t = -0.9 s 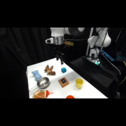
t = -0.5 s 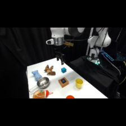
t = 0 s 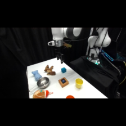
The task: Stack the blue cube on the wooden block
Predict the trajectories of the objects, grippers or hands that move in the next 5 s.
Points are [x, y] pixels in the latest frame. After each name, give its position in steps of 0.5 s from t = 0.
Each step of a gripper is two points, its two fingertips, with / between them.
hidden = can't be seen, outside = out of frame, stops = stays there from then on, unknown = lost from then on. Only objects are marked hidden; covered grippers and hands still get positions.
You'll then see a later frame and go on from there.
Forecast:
gripper: [58, 60]/[62, 63] [59, 59]/[62, 62] [60, 60]/[63, 63] [62, 63]/[66, 66] [62, 65]/[66, 68] [62, 67]/[66, 70] [63, 68]/[66, 71] [62, 69]/[65, 71] [62, 69]/[64, 71] [62, 67]/[63, 69] [62, 66]/[64, 68]

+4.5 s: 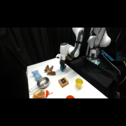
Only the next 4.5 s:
blue cube: [63, 68] [64, 68] [65, 68] [65, 69] [66, 72] [65, 76] [64, 79] stops
gripper: [62, 67]/[63, 69] [62, 66]/[64, 68] [63, 66]/[65, 68] [65, 68]/[67, 70] [65, 71]/[68, 73] [64, 75]/[66, 78] [63, 77]/[65, 80] [62, 78]/[64, 81] [63, 78]/[64, 82] [62, 77]/[66, 82]

